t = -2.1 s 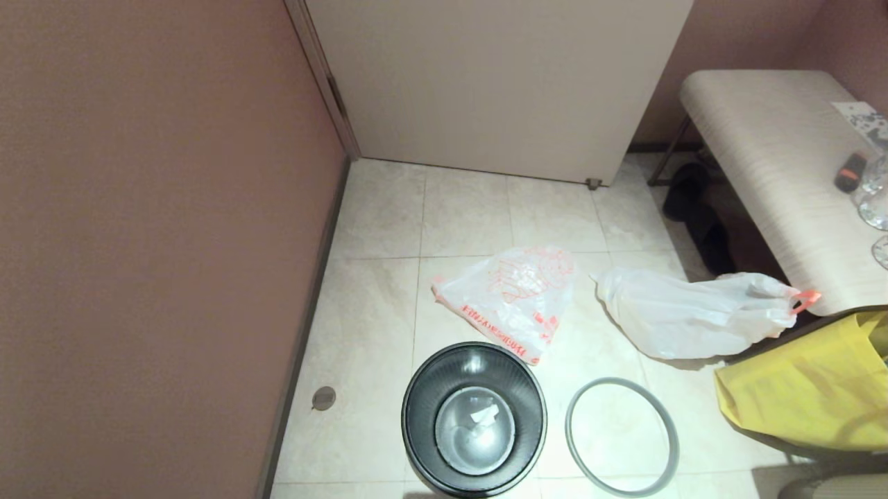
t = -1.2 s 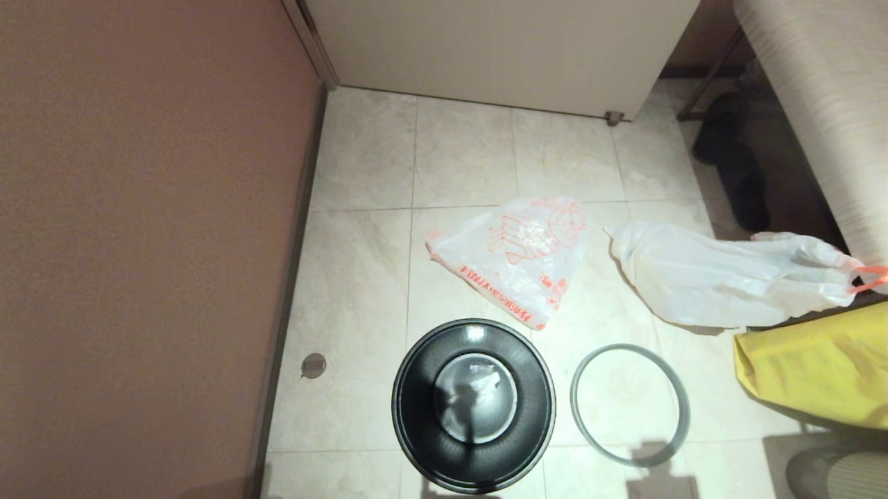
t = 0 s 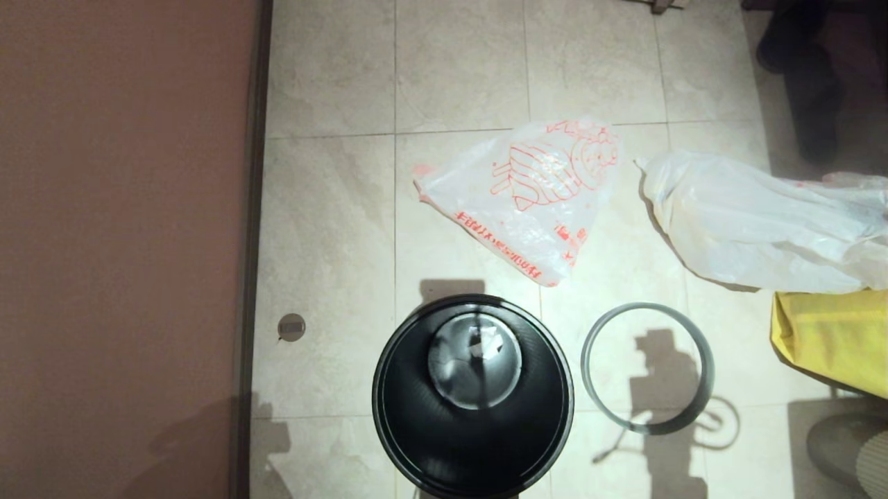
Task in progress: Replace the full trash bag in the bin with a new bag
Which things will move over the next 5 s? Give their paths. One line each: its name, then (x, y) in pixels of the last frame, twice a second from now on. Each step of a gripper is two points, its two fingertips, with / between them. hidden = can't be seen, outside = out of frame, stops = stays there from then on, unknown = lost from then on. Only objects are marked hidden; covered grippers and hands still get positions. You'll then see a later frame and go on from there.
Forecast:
white plastic bag with red print: (527, 194) (527, 183) (527, 183) (527, 183) (527, 183) (527, 183) (527, 183) (525, 184) (520, 178) (514, 170) (508, 162)
robot's right gripper: outside outside (844, 258)/(846, 258) (651, 216)/(652, 216) (603, 222)/(606, 223) (587, 230)/(609, 245) (581, 222)/(601, 249) (540, 243)/(563, 263) (507, 247)/(531, 252) (484, 261)/(514, 251) (501, 253)/(507, 251)

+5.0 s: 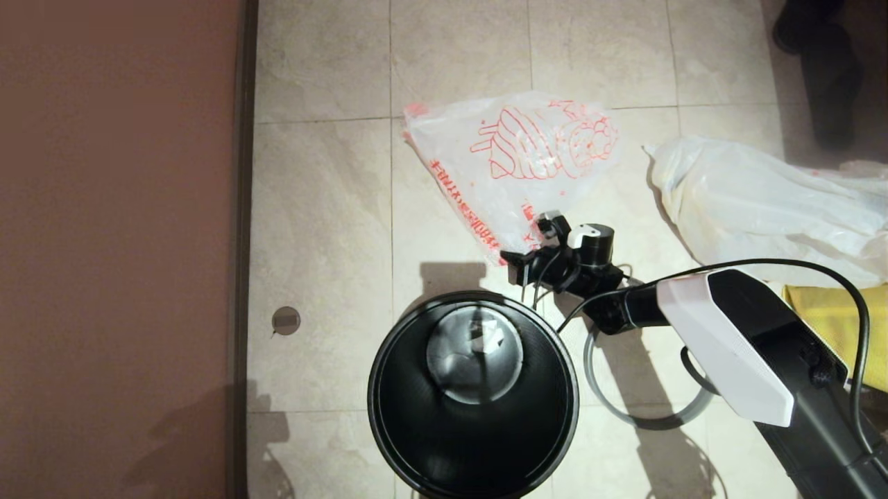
white plastic bag with red print: (508, 162) (517, 152) (526, 143) (536, 144) (547, 147) (617, 151) (688, 154) (751, 158) (798, 163) (832, 170) (840, 180)
robot's right gripper: (501, 253)/(507, 251) (512, 236)/(512, 236) (521, 230)/(522, 229) (539, 228)/(539, 227) (556, 233)/(556, 233) (588, 191)/(589, 191) (649, 107)/(651, 108) (878, 105)/(879, 107) outside outside outside

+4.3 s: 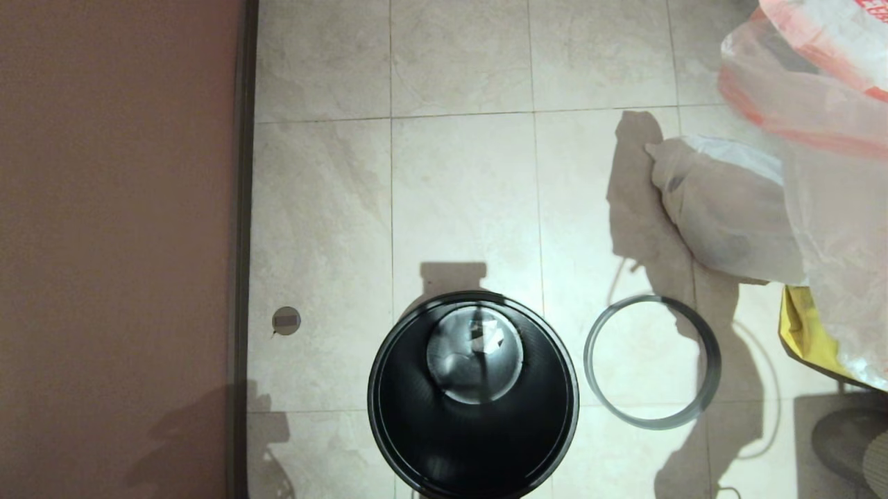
white plastic bag with red print: (830, 166) (838, 176) (846, 186) (853, 195) (856, 199) (857, 211) (857, 233) (857, 220) (853, 268) (847, 298) (805, 281)
black round trash bin: (473, 396) (473, 396) (473, 396) (473, 397) (473, 401) (473, 406) (473, 409) (474, 376) (475, 351) (476, 334) (476, 334)

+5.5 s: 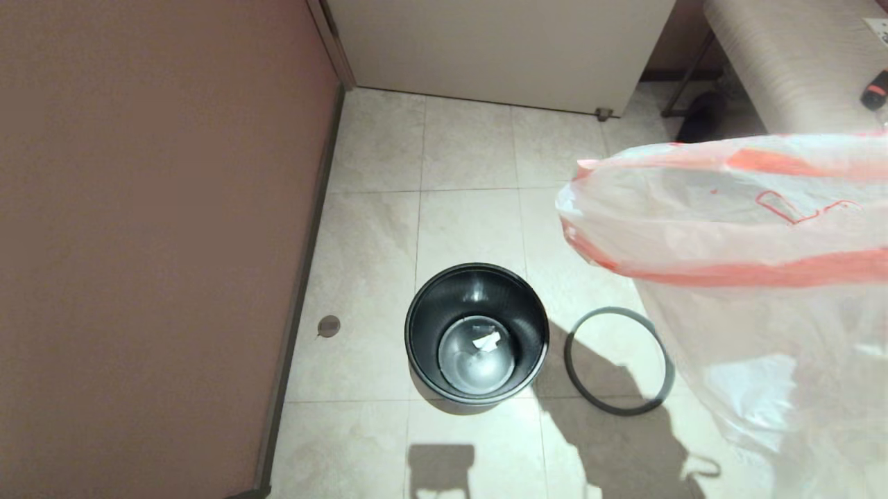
white plastic bag with red print: (749, 292) (598, 265) (468, 287) (419, 340) (382, 352) (374, 333) (393, 317) (400, 321) (420, 325) stops
robot's right gripper: outside (741, 180)/(738, 183) (522, 262)/(522, 263) (447, 318)/(447, 318) (391, 325)/(391, 325) (378, 313)/(378, 313) (423, 299)/(423, 299) (435, 310)/(434, 309) (463, 309)/(461, 305) (477, 293)/(501, 305) (476, 337)/(500, 331)

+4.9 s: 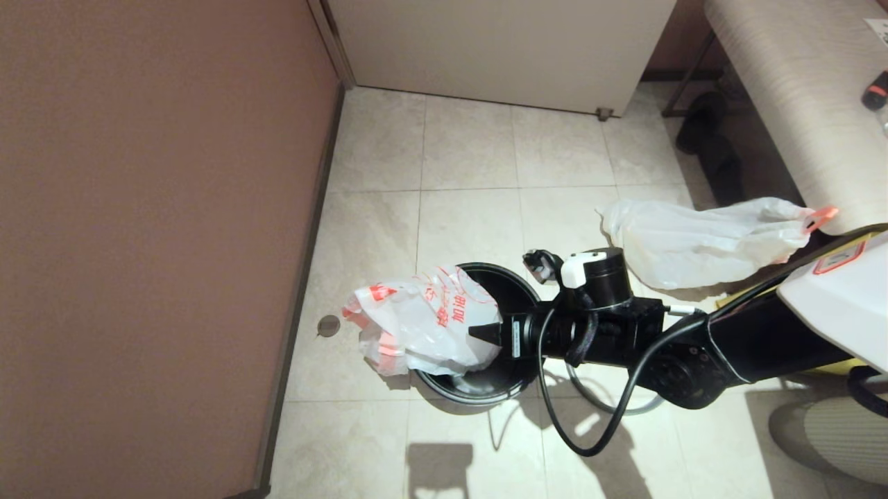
white plastic bag with red print: (426, 326) (426, 326) (420, 324) (423, 332) (427, 337) (429, 338) (429, 338) (428, 338) (427, 340) (426, 341) (433, 348)
robot's right gripper: (469, 330)/(500, 327) (498, 328)/(499, 327) (472, 320)/(473, 319) (477, 350)/(478, 349) (486, 333)/(487, 333) (525, 343)/(527, 343) (484, 346)/(505, 338) (435, 359)/(488, 339) (411, 351)/(469, 330) (446, 347)/(448, 346) (487, 363)/(488, 363)

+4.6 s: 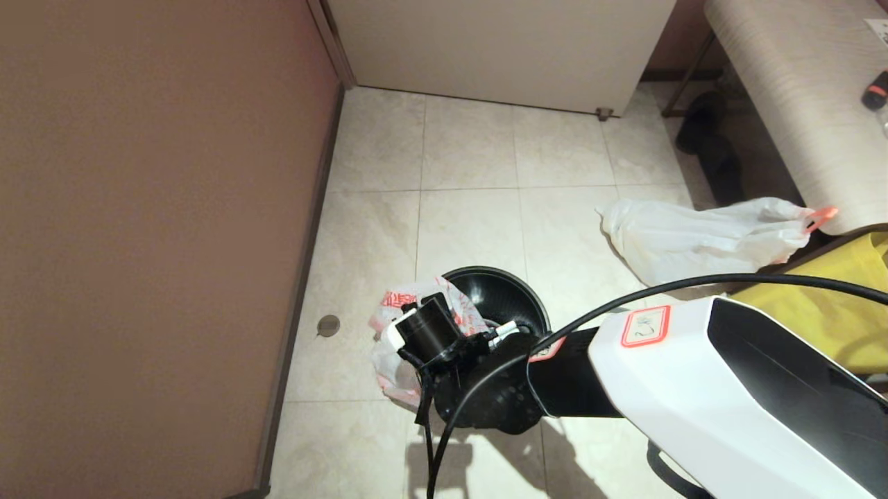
white plastic bag with red print: (426, 341) (434, 349) (443, 358) (447, 360) (445, 356) stops
robot's right gripper: (453, 348)/(454, 347) (500, 370)/(501, 370) (552, 382)/(553, 382) (564, 371)/(565, 370) (548, 350)/(549, 350) (564, 348)/(565, 348) (557, 352)/(558, 352) (559, 353)/(593, 350) (553, 403)/(589, 401) (521, 416)/(523, 416) (495, 406)/(498, 405)

